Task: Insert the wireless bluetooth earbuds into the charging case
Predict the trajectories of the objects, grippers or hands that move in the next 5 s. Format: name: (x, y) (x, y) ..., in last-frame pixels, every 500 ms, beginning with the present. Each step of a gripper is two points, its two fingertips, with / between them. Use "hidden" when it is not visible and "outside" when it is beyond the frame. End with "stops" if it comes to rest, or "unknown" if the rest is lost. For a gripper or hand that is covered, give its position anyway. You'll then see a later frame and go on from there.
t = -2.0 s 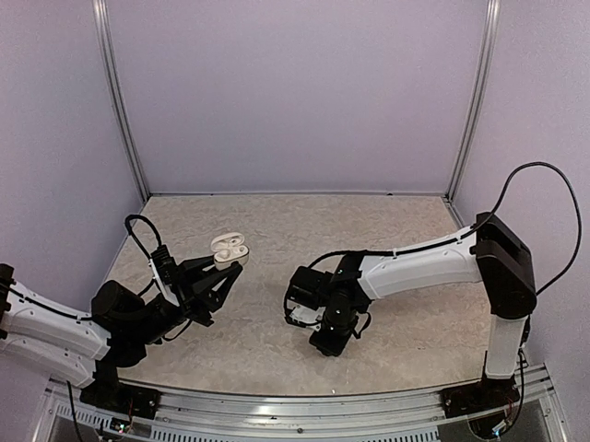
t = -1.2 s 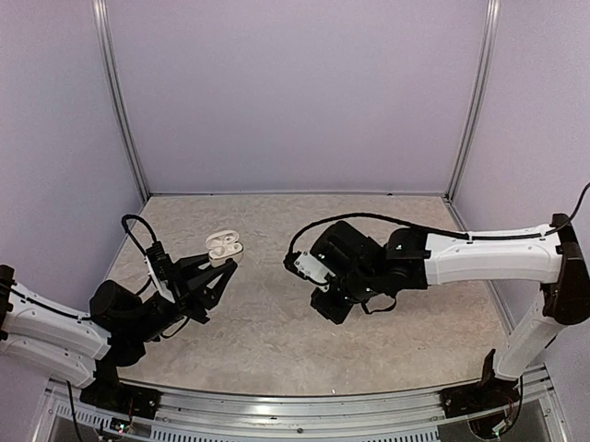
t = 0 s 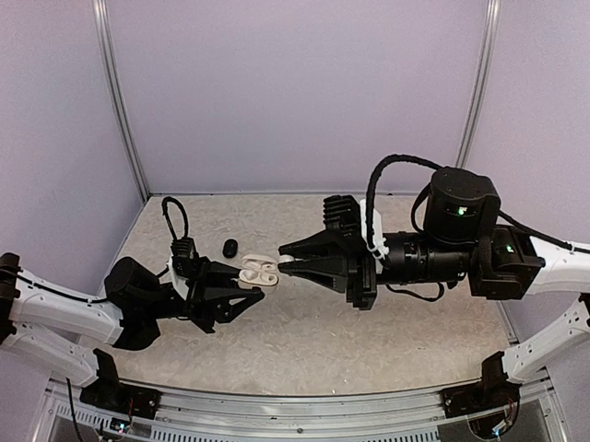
white earbud: (286, 261) (271, 269) (268, 270) (268, 273) (270, 273) (270, 272) (269, 272) (267, 274) stops
robot's right gripper: (280, 265)/(281, 255) (265, 274)/(266, 264) (261, 273)/(262, 263) (262, 279)/(263, 269) (260, 287)/(262, 265) (259, 292)/(261, 263) (266, 281)/(270, 247) (264, 270)/(272, 240) (266, 267)/(275, 234) (277, 267)/(281, 229) (271, 283)/(271, 252)

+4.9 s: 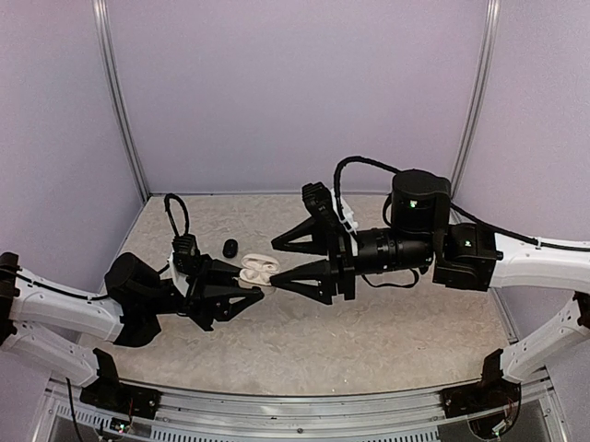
white charging case: (259, 274) (257, 275) (256, 272) (258, 266) (266, 254) (310, 219) (295, 242) (279, 249) (276, 258) (282, 256) (283, 256)
robot's left gripper: (263, 278)/(261, 291) (262, 273)/(260, 286) (260, 269)/(259, 282) (259, 267)/(259, 280) (258, 255)/(259, 280) (224, 219)/(244, 239) (195, 216)/(225, 212) (193, 223)/(223, 217) (193, 223)/(223, 217) (193, 224)/(223, 218) (198, 213)/(230, 206)
robot's right gripper: (272, 279)/(274, 244) (274, 288)/(271, 262) (272, 272)/(273, 253) (264, 279)/(265, 265) (273, 265)/(274, 255) (320, 219)/(323, 215) (302, 248)/(305, 247) (284, 250)/(288, 249) (282, 259)/(286, 258) (288, 254)/(296, 253) (308, 228)/(328, 223)

